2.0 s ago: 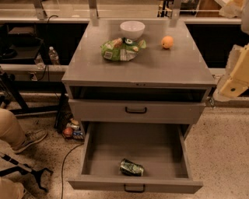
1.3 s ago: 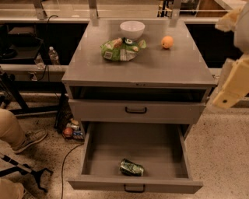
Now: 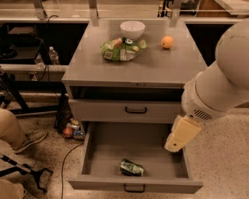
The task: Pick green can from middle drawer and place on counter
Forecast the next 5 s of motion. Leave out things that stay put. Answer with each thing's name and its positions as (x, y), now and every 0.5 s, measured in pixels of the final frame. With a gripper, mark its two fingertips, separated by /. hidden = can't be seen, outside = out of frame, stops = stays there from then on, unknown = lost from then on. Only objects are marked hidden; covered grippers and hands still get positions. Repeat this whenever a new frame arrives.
robot gripper with yellow fingers: (170, 149)/(186, 87) (155, 154)/(169, 103) (145, 158)/(161, 114) (139, 161)/(156, 123) (133, 164)/(152, 132) (128, 169)/(152, 141) (123, 173)/(151, 149) (120, 171)/(151, 151) (118, 171)/(149, 155) (116, 172)/(147, 159) (118, 173)/(145, 162)

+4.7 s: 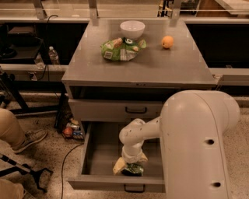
green can: (132, 168) (132, 168) (132, 168) (133, 165) (135, 157) (135, 153) (142, 148) (153, 139) (160, 129) (163, 119) (166, 102)
robot gripper with yellow fingers: (116, 172)/(146, 160) (119, 173)/(144, 163) (123, 173)/(142, 164) (126, 170)/(141, 162) (129, 163)/(141, 155) (130, 160)/(141, 150) (137, 156)/(147, 145) (147, 147)/(157, 136) (153, 138)/(164, 125) (156, 128)/(167, 115) (160, 113)/(170, 99)

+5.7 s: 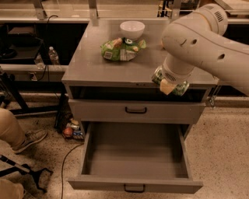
green can: (170, 80) (171, 75) (170, 66) (169, 58) (170, 53) (170, 53) (171, 54) (170, 56) (168, 59) (167, 60) (166, 61)
robot gripper with yellow fingers: (165, 93)/(175, 77) (166, 87)/(176, 72) (165, 78)/(175, 63) (164, 69)/(175, 54) (165, 64)/(177, 49) (164, 63)/(177, 50) (164, 63)/(179, 50) (163, 65)/(178, 52) (161, 67)/(177, 54) (159, 67)/(182, 52) (156, 67)/(186, 50)

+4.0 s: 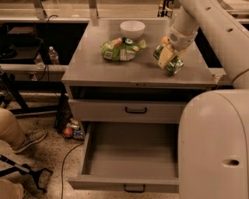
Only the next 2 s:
robot gripper with yellow fingers: (161, 67)/(177, 54) (159, 67)/(182, 52) (156, 67)/(186, 50) (160, 65)/(196, 48) (175, 62)/(217, 48)

